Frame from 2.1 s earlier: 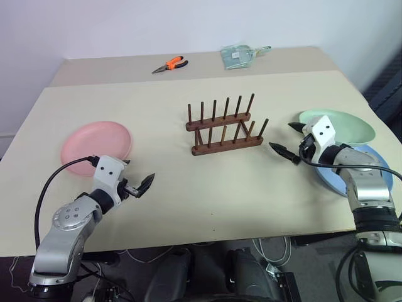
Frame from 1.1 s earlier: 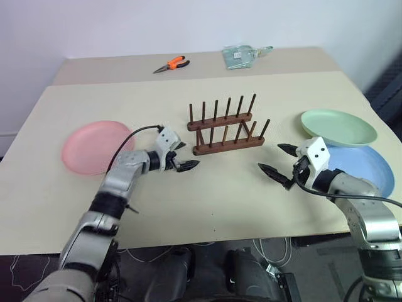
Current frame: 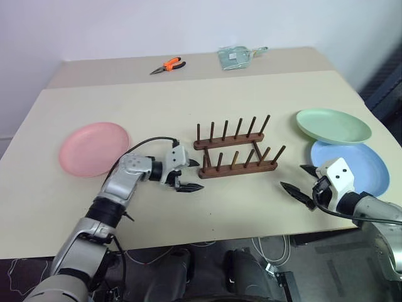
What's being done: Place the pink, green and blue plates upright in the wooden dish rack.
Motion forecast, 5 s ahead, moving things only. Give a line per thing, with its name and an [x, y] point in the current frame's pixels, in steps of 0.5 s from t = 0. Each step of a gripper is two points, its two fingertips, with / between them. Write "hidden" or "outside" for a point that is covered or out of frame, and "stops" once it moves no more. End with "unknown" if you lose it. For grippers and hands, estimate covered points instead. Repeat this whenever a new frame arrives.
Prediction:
wooden dish rack: [235, 150] [234, 145] [234, 137] [234, 135] [233, 133] [233, 132] stops
pink plate: [94, 149] [95, 150] [99, 148] [97, 148] [95, 148] [117, 126] [148, 100] [197, 85] [261, 72] [276, 75] [281, 76]
left gripper: [200, 165]/[204, 187] [202, 167]/[206, 180] [212, 162]/[216, 167] [131, 155]/[116, 165] [50, 147]/[16, 162] [83, 133]/[63, 136] [112, 102]/[116, 103] [160, 79]/[163, 80] [119, 74]/[138, 74] [197, 144]/[208, 157] [200, 148]/[210, 161]
right gripper: [280, 182]/[300, 165] [274, 170]/[282, 164] [263, 155]/[267, 153] [249, 165]/[257, 153] [234, 176]/[246, 152] [229, 164]/[243, 137] [222, 146]/[235, 119] [210, 119]/[215, 112] [251, 99]/[259, 96] [269, 84]/[277, 84] [275, 81]/[282, 82]

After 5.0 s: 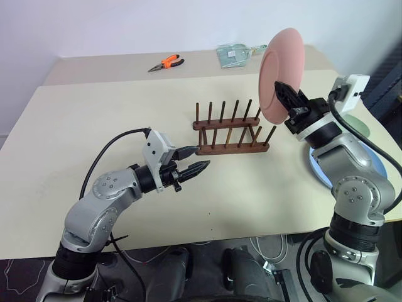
pink plate: [281, 76] [277, 88] [272, 101] [270, 106] [270, 109] [270, 110] [271, 110] [271, 110] [271, 110] [272, 110] [275, 110]
green plate: [332, 126] [332, 126] [332, 125] [333, 125] [337, 119] [339, 83] [284, 37] [250, 82] [245, 100] [242, 110] [244, 110]
left gripper: [200, 148]/[210, 161] [200, 149]/[211, 162] [201, 150]/[212, 163] [201, 150]/[212, 164] [201, 151]/[211, 165] [195, 150]/[207, 164] [179, 141]/[191, 152] [179, 144]/[190, 154] [181, 145]/[193, 156] [185, 147]/[197, 159] [193, 151]/[204, 163]
right gripper: [275, 81]/[282, 82] [273, 91]/[280, 91] [283, 115]/[292, 107] [306, 140]/[320, 121] [325, 145]/[337, 124] [327, 98]/[331, 95] [287, 35]/[297, 35] [247, 83]/[255, 84] [243, 85]/[260, 77] [259, 96]/[289, 80] [297, 163]/[326, 151]

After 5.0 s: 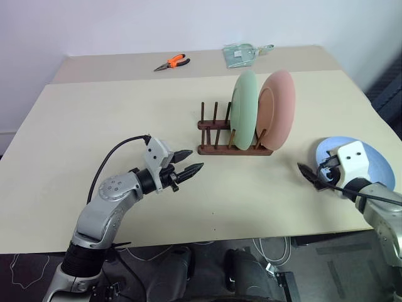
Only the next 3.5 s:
pink plate: [275, 110] [275, 110] [274, 110] [271, 110] [268, 109] [266, 109] [268, 107] [277, 107]
green plate: [244, 110] [244, 110] [243, 110] [240, 110] [237, 109] [236, 109] [238, 108] [245, 109]
blue plate: [355, 168] [364, 107] [319, 23] [222, 59] [209, 91] [207, 103] [205, 108] [214, 109]
left gripper: [193, 151]/[204, 163] [191, 149]/[202, 161] [175, 146]/[187, 157] [152, 146]/[165, 155] [154, 149]/[167, 159] [162, 153]/[175, 163] [170, 157]/[182, 167] [153, 157]/[166, 165]
right gripper: [297, 163]/[326, 151] [330, 114]/[338, 111] [302, 24]/[314, 23] [226, 28]/[235, 28] [206, 63]/[214, 63] [202, 75]/[212, 75] [190, 61]/[212, 67] [315, 98]/[345, 83]

